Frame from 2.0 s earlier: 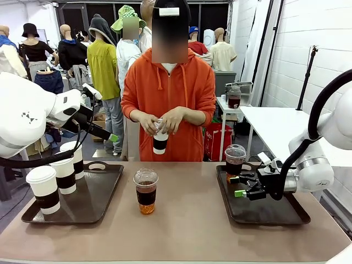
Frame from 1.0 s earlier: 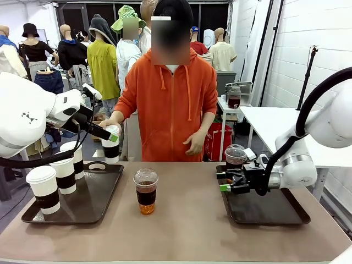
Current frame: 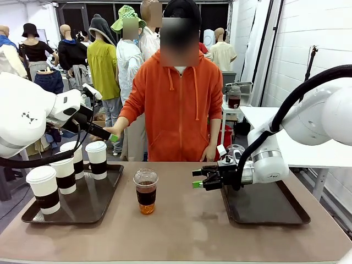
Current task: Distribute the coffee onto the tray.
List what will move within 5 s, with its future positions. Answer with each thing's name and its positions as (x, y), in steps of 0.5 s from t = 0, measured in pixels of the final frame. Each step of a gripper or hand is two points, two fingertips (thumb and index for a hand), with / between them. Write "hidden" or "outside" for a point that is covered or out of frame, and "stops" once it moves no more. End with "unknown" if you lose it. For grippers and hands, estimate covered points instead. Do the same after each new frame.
hand on the left: (114, 140)/(95, 139) (139, 152)/(130, 155) (147, 155)/(142, 161) (144, 153)/(140, 160) (142, 152)/(139, 159) (139, 150)/(139, 156) outside outside outside outside outside
hand on the right: (201, 161)/(207, 165) (207, 161)/(210, 165) (210, 160)/(212, 165) (209, 158)/(210, 164) (206, 158)/(208, 164) outside outside outside outside outside outside
robot's right gripper: (192, 174)/(192, 184) (193, 174)/(193, 184) (182, 177)/(182, 186) (171, 180)/(171, 192) (165, 184)/(165, 196) (165, 184)/(165, 196) (161, 185)/(161, 197) (155, 186)/(155, 198) (150, 186)/(150, 198) (145, 185)/(145, 197) (142, 188)/(142, 197)

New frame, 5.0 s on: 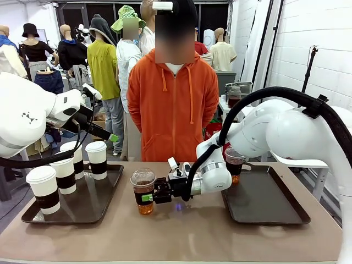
clear plastic coffee cup with black sleeve: (144, 191) (148, 186) (161, 181) (188, 177) (199, 178) (201, 179) (214, 177) (228, 174) (237, 176) (240, 181) (240, 182)
robot's right gripper: (142, 188)/(142, 197) (142, 189)/(142, 196) (157, 178)/(159, 184) (186, 176)/(188, 182) (196, 178)/(198, 184) (197, 179)/(198, 184) (211, 175)/(212, 181) (226, 173)/(226, 178) (237, 175)/(237, 181) (237, 180)/(237, 187) (237, 181)/(238, 187)

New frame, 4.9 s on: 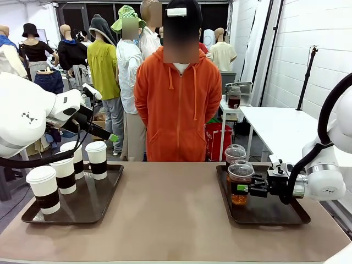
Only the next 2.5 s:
robot's right gripper: (237, 180)/(238, 187) (238, 182)/(238, 189) (241, 182)/(242, 192) (246, 186)/(247, 195) (254, 188)/(254, 198) (255, 188)/(255, 198)

